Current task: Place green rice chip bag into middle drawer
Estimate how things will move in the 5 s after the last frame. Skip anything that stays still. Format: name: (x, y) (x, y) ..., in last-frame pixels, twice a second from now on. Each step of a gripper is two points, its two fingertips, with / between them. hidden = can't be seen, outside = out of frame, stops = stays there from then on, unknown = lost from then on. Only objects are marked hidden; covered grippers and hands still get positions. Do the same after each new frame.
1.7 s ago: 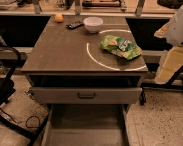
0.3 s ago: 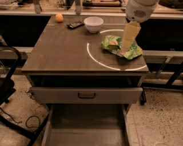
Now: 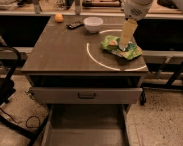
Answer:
green rice chip bag: (122, 47) (121, 47) (122, 47) (122, 47) (121, 47) (121, 47) (121, 47) (121, 46) (122, 44) (134, 42) (146, 50)
robot gripper: (122, 46)/(127, 32) (124, 46)/(129, 32) (121, 49)/(126, 35) (115, 54)/(122, 39) (112, 58)/(120, 42) (113, 56)/(119, 44) (113, 54)/(118, 45) (114, 52)/(118, 46) (115, 50)/(118, 44) (125, 48)/(127, 41) (136, 55)/(138, 46)

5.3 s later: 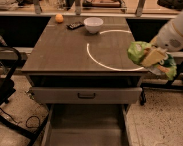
green rice chip bag: (152, 60) (153, 84) (147, 107) (145, 110) (134, 127) (118, 128) (105, 126) (99, 125) (95, 125) (94, 125) (92, 127)
robot gripper: (143, 64)/(144, 53) (143, 89)/(145, 76) (139, 112)/(138, 98) (137, 115)/(136, 101) (128, 131)/(127, 118) (113, 133)/(112, 119) (99, 130)/(100, 118) (93, 129)/(94, 118) (89, 128)/(91, 118) (88, 128)/(90, 118) (86, 133)/(93, 113)

